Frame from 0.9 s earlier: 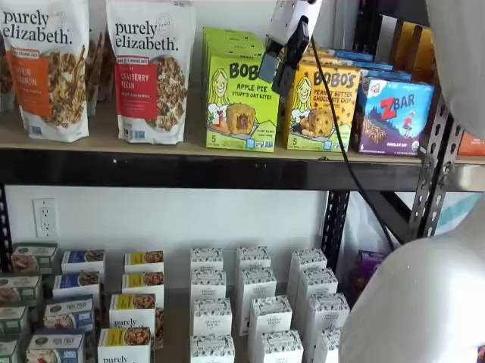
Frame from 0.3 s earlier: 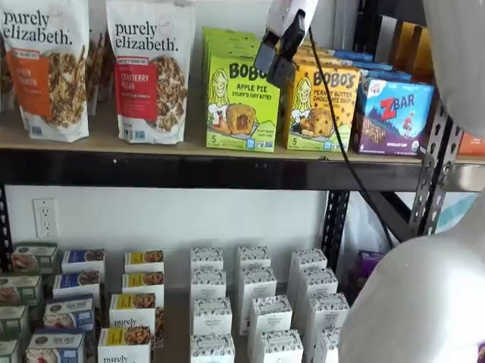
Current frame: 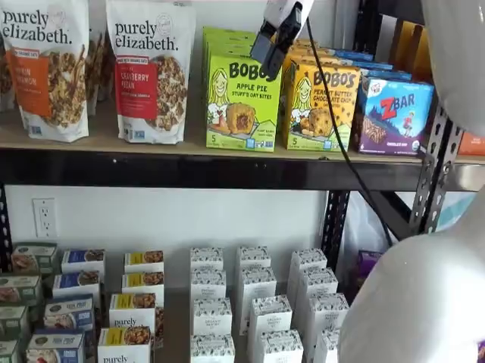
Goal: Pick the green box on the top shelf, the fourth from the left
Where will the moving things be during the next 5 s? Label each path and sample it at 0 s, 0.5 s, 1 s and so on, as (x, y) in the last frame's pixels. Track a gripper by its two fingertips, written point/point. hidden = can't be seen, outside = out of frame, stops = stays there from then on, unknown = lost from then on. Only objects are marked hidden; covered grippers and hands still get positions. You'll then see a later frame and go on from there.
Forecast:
black two-finger gripper: (269, 75)/(257, 59) (266, 67)/(255, 49) (266, 66)/(257, 47) (266, 67)/(259, 48) (269, 73)/(260, 54) (268, 81)/(259, 61) (267, 87)/(259, 66) (266, 92)/(258, 71) (264, 96)/(257, 74) (263, 96)/(257, 77) (262, 95)/(258, 81)

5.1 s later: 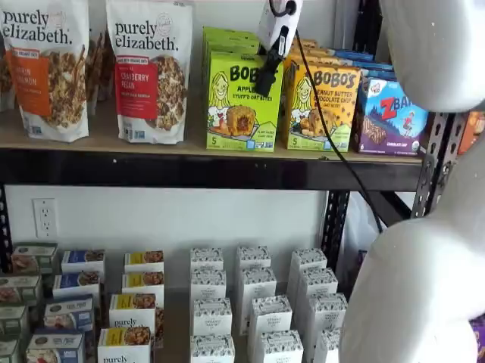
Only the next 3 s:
green Bobo's apple pie box: (243, 103) (243, 101) (244, 99) (245, 96) (247, 94) (251, 100) (255, 107)
black two-finger gripper: (261, 95)/(258, 82) (260, 93)/(257, 82) (261, 91)/(258, 80) (262, 84)/(258, 73) (264, 82)/(261, 71) (269, 88)/(265, 77) (273, 95)/(268, 83)

